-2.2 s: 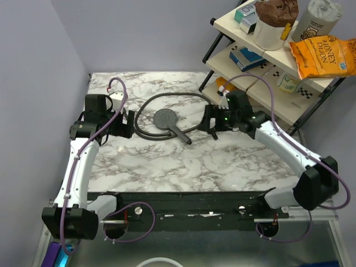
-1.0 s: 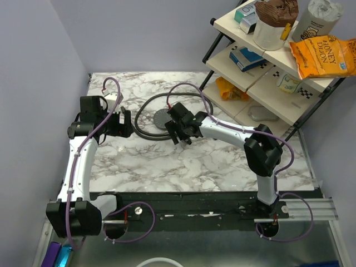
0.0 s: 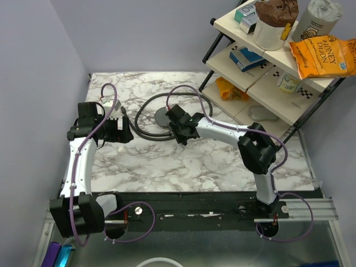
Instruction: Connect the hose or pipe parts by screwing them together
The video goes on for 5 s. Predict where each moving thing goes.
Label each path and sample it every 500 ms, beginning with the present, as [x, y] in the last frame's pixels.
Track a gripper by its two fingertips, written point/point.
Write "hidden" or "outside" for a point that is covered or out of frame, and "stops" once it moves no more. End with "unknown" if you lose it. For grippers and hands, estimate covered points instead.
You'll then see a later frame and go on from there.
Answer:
grey shower head: [170, 124] [159, 114] [148, 127] [138, 131] [132, 133] [122, 135] [113, 135] [112, 138] [112, 142] stops
dark flexible hose: [167, 117] [167, 117] [167, 117] [167, 117] [167, 117] [167, 117] [167, 117] [167, 117] [167, 117] [168, 120] [171, 129]
robot's left gripper: [117, 134]/[133, 136] [118, 134]/[133, 134] [122, 128]/[135, 126] [125, 125]/[134, 121] [124, 126]/[128, 123] [115, 128]/[116, 127] [111, 130]/[112, 128] [111, 130]/[111, 129] [111, 136]/[112, 135] stops
robot's right gripper: [179, 140]/[183, 138] [164, 133]/[169, 132] [158, 146]/[163, 145] [148, 152]/[152, 150] [139, 151]/[144, 149] [146, 151]/[160, 143] [160, 140]/[168, 134] [156, 142]/[163, 136] [155, 143]/[162, 137] [154, 144]/[159, 139] [183, 163]/[183, 163]

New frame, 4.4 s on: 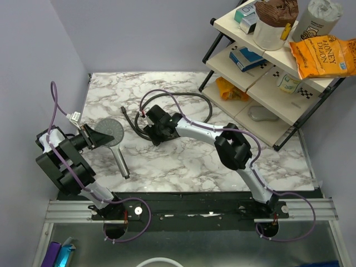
grey shower head: [112, 144] [113, 144] [114, 144] [118, 146] [116, 143] [116, 143] [118, 142] [125, 137] stops
dark flexible hose: [167, 117] [170, 127] [173, 135] [173, 135] [173, 135] [173, 136] [174, 141] stops
robot's left gripper: [112, 135]/[112, 135] [111, 134]/[112, 134] [113, 134]/[115, 134] [117, 139]/[118, 138] [113, 135]/[114, 134] [113, 135]/[114, 134] [114, 135]/[115, 134] [122, 130]/[123, 129] [124, 129]/[125, 128] stops
robot's right gripper: [154, 144]/[160, 138] [172, 153]/[172, 153] [185, 177]/[196, 169] [151, 145]/[161, 139] [154, 145]/[162, 141] [154, 143]/[157, 142] [162, 167]/[166, 163] [163, 174]/[171, 167] [163, 174]/[170, 169] [160, 168]/[164, 165] [165, 169]/[165, 169]

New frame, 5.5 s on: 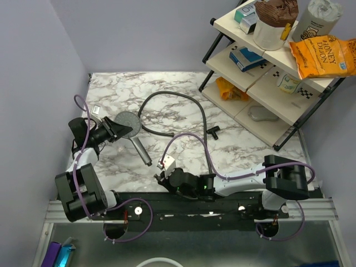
robot's right gripper: [161, 179]/[161, 179] [157, 172]/[157, 172] [156, 172]/[156, 172] [155, 169]/[155, 169] [156, 167]/[156, 167] [157, 164]/[157, 164] [159, 165]/[159, 165] [166, 170]/[166, 170] [155, 176]/[166, 169] [166, 175]/[171, 172] [160, 174]/[162, 173]

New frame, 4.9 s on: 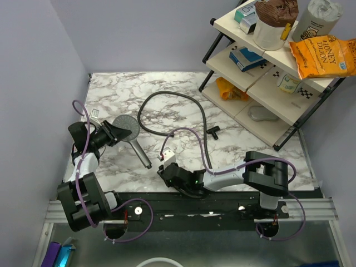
grey shower head: [131, 138] [131, 138] [130, 138] [130, 139] [130, 139] [130, 139] [130, 139] [129, 139] [128, 136] [128, 133] [130, 129]
robot's left gripper: [129, 131]/[130, 130] [128, 131]/[130, 130] [127, 131]/[128, 130] [127, 132]/[128, 130] [127, 132]/[128, 131] [127, 132]/[129, 131] [127, 132]/[129, 131] [127, 132]/[129, 131] [126, 130]/[127, 129] [126, 127]/[127, 125] [128, 122]/[129, 121]
robot's right gripper: [161, 174]/[163, 173] [154, 174]/[159, 170] [155, 175]/[160, 171] [153, 173]/[156, 172] [160, 170]/[162, 168] [155, 172]/[157, 170] [151, 172]/[153, 170] [149, 171]/[152, 169] [149, 167]/[152, 165] [151, 162]/[153, 161] [152, 159]/[155, 157]

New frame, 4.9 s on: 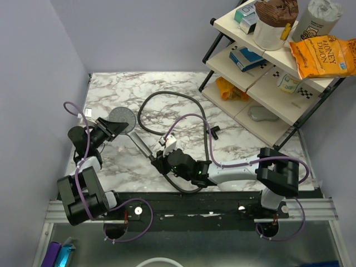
grey shower head: [128, 130] [135, 128] [137, 126] [138, 132] [139, 142] [136, 143] [134, 140] [133, 140] [133, 139] [133, 137] [133, 136]
robot's left gripper: [127, 124]/[128, 123] [136, 121]/[137, 121] [136, 121]/[138, 120] [138, 126]/[139, 125] [142, 140]/[143, 139] [134, 137]/[135, 135] [131, 133]/[132, 132] [131, 133]/[132, 132] [131, 133]/[132, 131] [133, 131]/[134, 129] [133, 129]/[134, 128]
robot's right gripper: [152, 159]/[155, 158] [154, 160]/[156, 159] [156, 158]/[158, 156] [157, 162]/[159, 161] [151, 127]/[161, 126] [154, 155]/[165, 147] [150, 170]/[160, 160] [151, 175]/[160, 165] [153, 171]/[156, 166] [154, 168]/[157, 165] [151, 169]/[154, 167]

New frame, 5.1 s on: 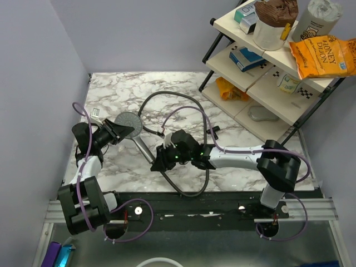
grey shower head: [133, 135] [134, 135] [132, 139] [131, 140] [130, 141] [130, 141] [129, 140] [129, 140] [127, 141] stops
robot's left gripper: [133, 129]/[134, 127] [133, 128]/[134, 126] [133, 132]/[134, 131] [130, 135]/[131, 133] [130, 135]/[131, 133] [128, 134]/[130, 132] [128, 131]/[129, 129] [129, 131]/[130, 130] [127, 134]/[128, 132] [124, 135]/[125, 134] [124, 135]/[125, 133]
robot's right gripper: [150, 169]/[153, 167] [145, 172]/[147, 171] [147, 153]/[159, 145] [149, 179]/[159, 165] [146, 174]/[153, 165] [147, 169]/[151, 164] [143, 170]/[146, 167] [139, 173]/[143, 171] [144, 157]/[155, 147] [143, 181]/[154, 166] [139, 175]/[146, 167]

